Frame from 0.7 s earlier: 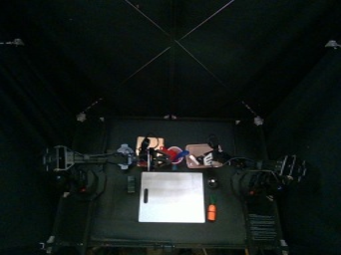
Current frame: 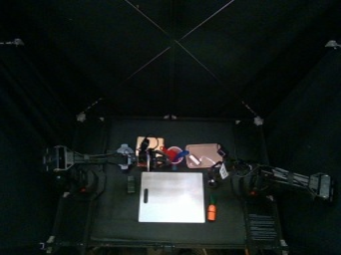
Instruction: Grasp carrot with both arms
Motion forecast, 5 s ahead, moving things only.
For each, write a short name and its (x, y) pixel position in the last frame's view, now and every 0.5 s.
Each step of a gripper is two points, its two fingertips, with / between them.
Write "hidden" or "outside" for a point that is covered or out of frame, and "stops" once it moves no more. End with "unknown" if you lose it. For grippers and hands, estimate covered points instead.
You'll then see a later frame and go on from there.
orange toy carrot: (212, 210) (212, 210) (212, 210) (212, 210) (212, 210) (212, 210) (211, 210) (210, 210) (207, 207) (199, 202) (185, 191)
left gripper: (170, 157)/(170, 162) (170, 161)/(170, 167) (169, 166)/(169, 172) (166, 170)/(167, 177) (164, 173)/(165, 180) (163, 174)/(164, 181) (163, 174)/(163, 181) (162, 174)/(163, 181) stops
right gripper: (209, 174)/(209, 170) (208, 185)/(208, 180) (208, 196)/(207, 191) (207, 204)/(209, 198) (207, 212)/(211, 206) (207, 217)/(213, 210) (208, 217)/(213, 211) (208, 217)/(214, 212) (206, 214)/(211, 210) (198, 208)/(204, 204) (184, 198)/(191, 194)

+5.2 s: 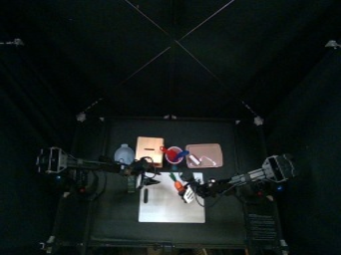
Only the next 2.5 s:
orange toy carrot: (179, 187) (176, 188) (173, 189) stops
left gripper: (161, 174)/(160, 182) (162, 174)/(163, 182) (163, 174)/(164, 182) (164, 175)/(164, 182) (166, 176)/(164, 184) (167, 177)/(165, 186)
right gripper: (178, 194)/(185, 190) (175, 195)/(181, 190) (173, 196)/(179, 191) stops

